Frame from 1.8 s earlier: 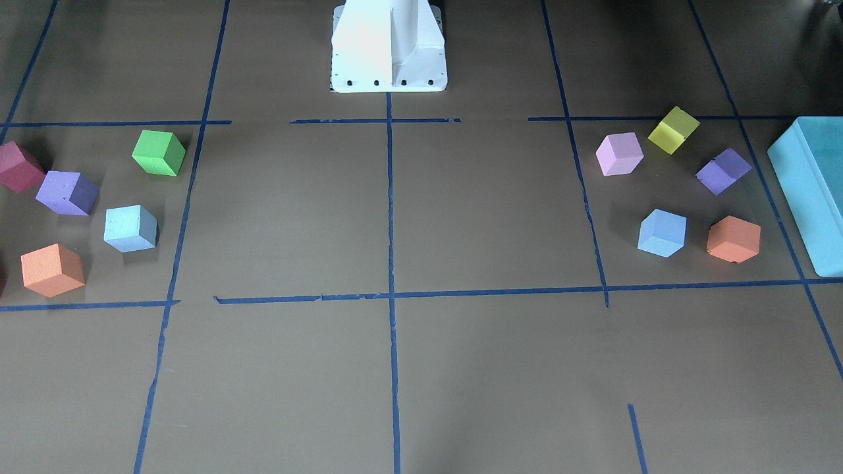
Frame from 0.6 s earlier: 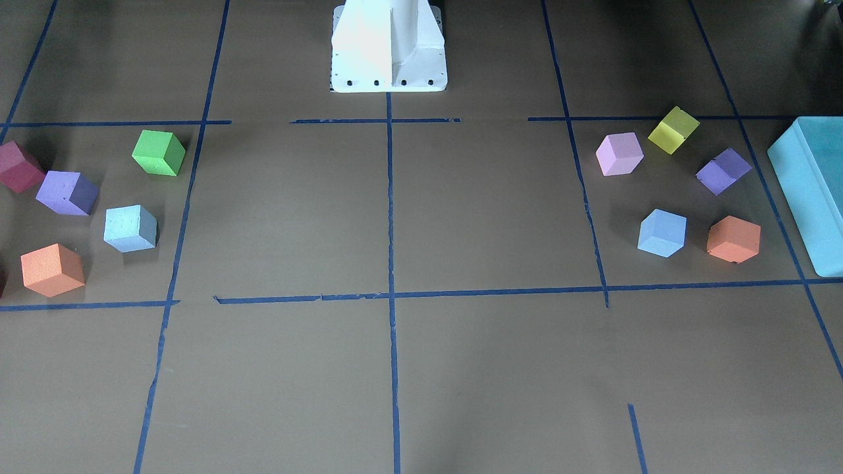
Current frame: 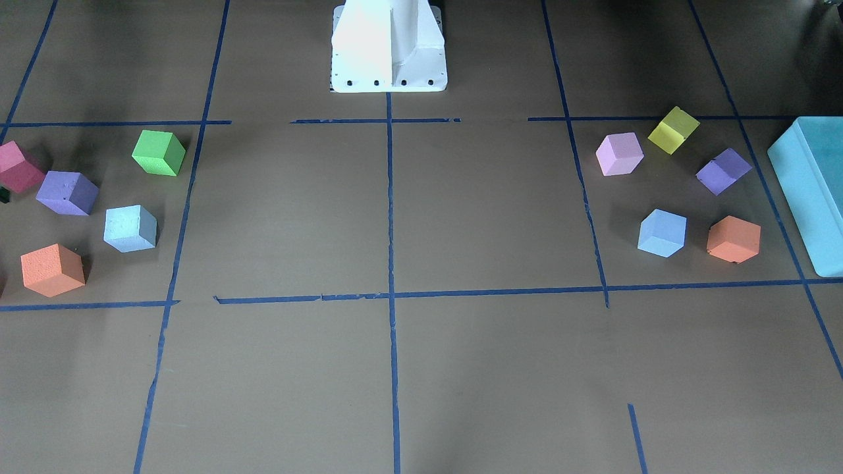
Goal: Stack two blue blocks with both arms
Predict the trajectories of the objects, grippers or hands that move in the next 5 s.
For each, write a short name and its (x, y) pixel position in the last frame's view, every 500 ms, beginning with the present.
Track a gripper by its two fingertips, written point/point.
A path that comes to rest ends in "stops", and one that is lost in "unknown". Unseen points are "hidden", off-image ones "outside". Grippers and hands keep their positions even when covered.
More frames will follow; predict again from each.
light blue block: (130, 229) (130, 229) (130, 229) (130, 229) (140, 231) (149, 234) (172, 236) (273, 240) (375, 243) (390, 242) (390, 242)
robot's right gripper: (11, 200)/outside (82, 206)/(26, 217) (137, 218)/(84, 228) (145, 224)/(95, 232) (152, 226)/(103, 234) (158, 226)/(117, 233) (195, 235)/(165, 240) (320, 248)/(290, 248) (399, 247)/(370, 245) (410, 244)/(373, 242) (418, 242)/(369, 241)

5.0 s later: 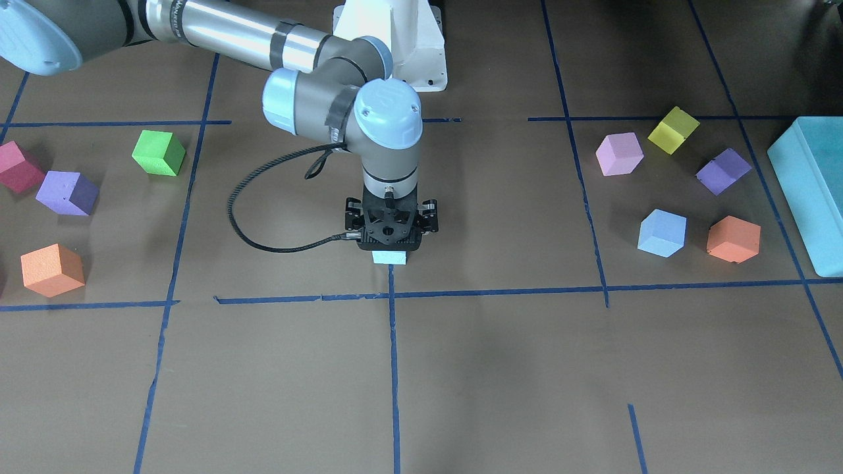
light blue block: (663, 233) (663, 233) (663, 233) (663, 233) (663, 233) (663, 233) (663, 233) (663, 233) (663, 233) (659, 233) (641, 236)
robot's left gripper: outside outside outside outside outside/(793, 188) (708, 232)/(663, 214) (688, 237)/(644, 219) (690, 238)/(646, 222) (688, 240)/(645, 224) (675, 242)/(641, 229) (654, 243)/(628, 234)
robot's right gripper: (416, 242)/(367, 241) (324, 244)/(267, 250) (102, 244)/(37, 266) outside outside stops

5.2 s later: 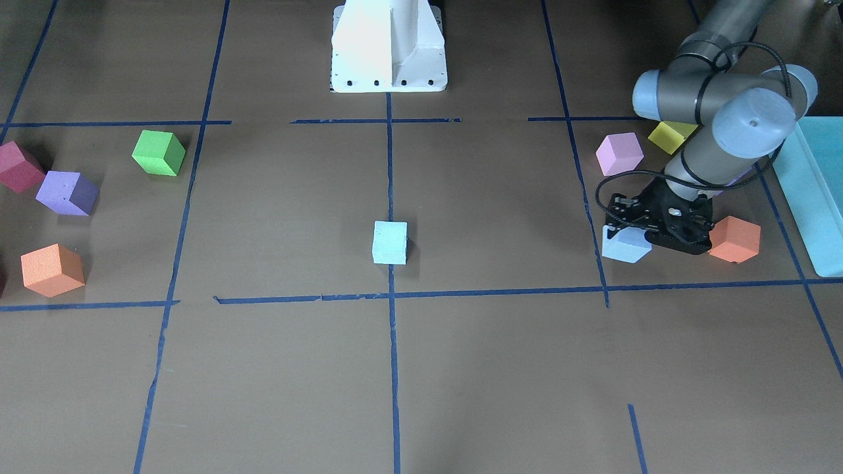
light blue block: (627, 238) (515, 233) (429, 225) (392, 222) (388, 227) stops
robot's left gripper: (637, 245)/(611, 238) (525, 235)/(497, 232) (429, 226)/(399, 224) (399, 225)/(370, 222) (398, 232)/(369, 230) (401, 235)/(372, 233) (406, 236)/(362, 232) (411, 228)/(359, 223) (466, 213)/(413, 206) (626, 203)/(574, 191) (810, 160)/(759, 149)

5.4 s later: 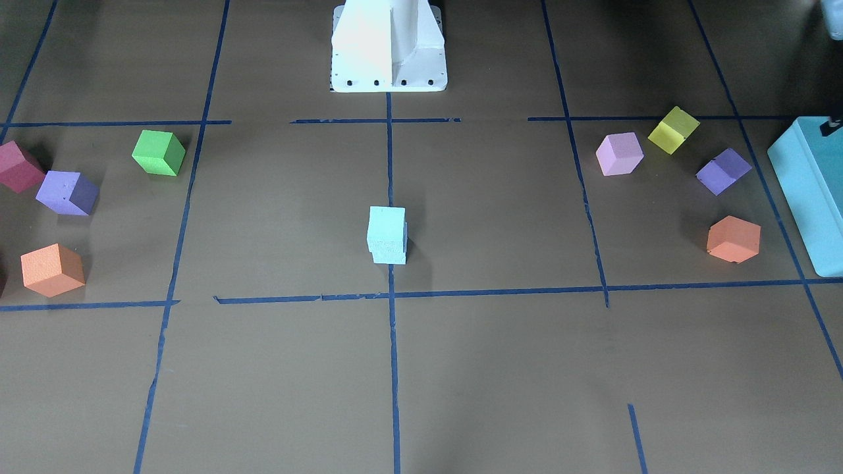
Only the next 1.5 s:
robot's left gripper: outside/(822, 133) outside stops

